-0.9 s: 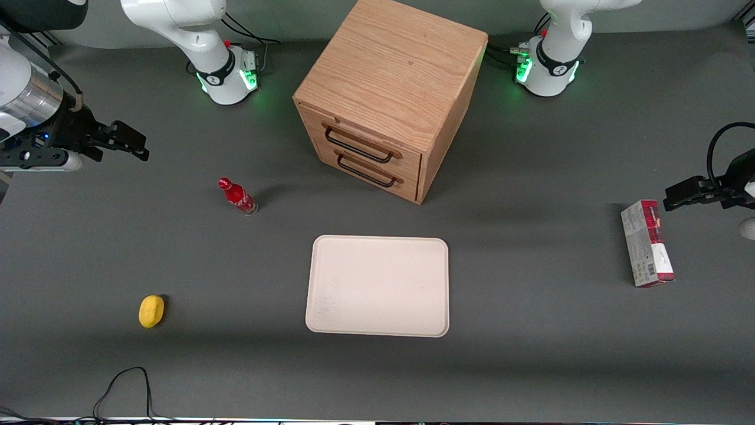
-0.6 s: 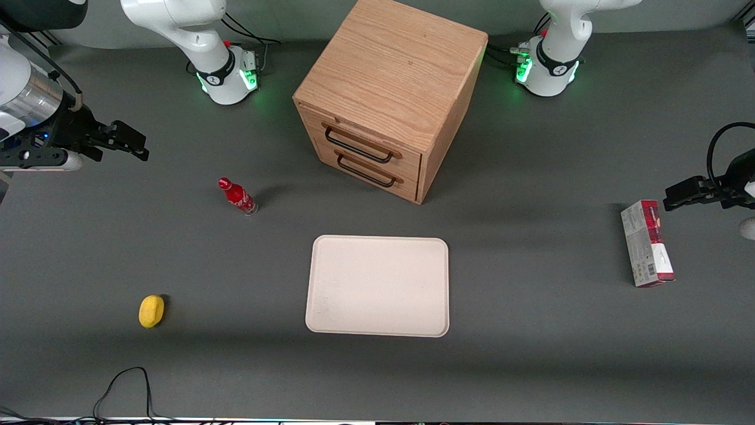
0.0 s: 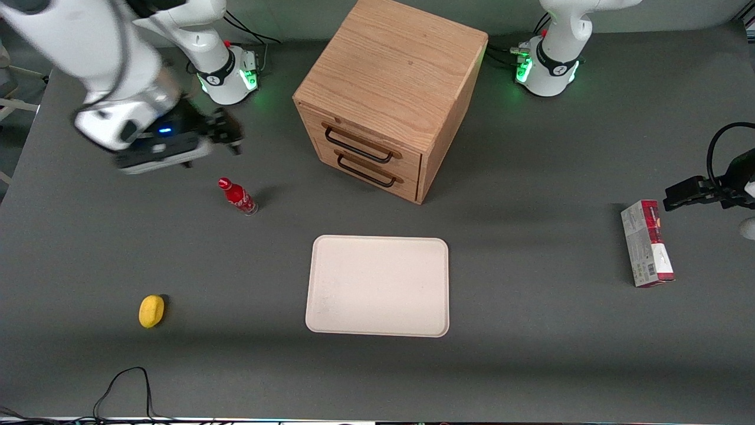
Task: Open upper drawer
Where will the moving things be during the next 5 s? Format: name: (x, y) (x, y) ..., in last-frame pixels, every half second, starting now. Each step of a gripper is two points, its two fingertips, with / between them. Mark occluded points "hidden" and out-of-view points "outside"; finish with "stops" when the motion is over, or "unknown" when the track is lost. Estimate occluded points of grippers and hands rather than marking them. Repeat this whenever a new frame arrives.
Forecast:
wooden upper drawer with black handle: (383, 99) (383, 99) (383, 99) (383, 99) (383, 99) (380, 104) (361, 140) (346, 167) (342, 175) (339, 180) (337, 183)
gripper: (191, 164)/(237, 152) (302, 135)/(335, 106) (329, 158)/(350, 124) (337, 166)/(355, 133) (337, 177)/(355, 145) (334, 187)/(350, 155) (307, 225)/(323, 191) (289, 255)/(308, 222) (276, 271)/(297, 237) (234, 298)/(263, 262) (153, 267)/(193, 237)

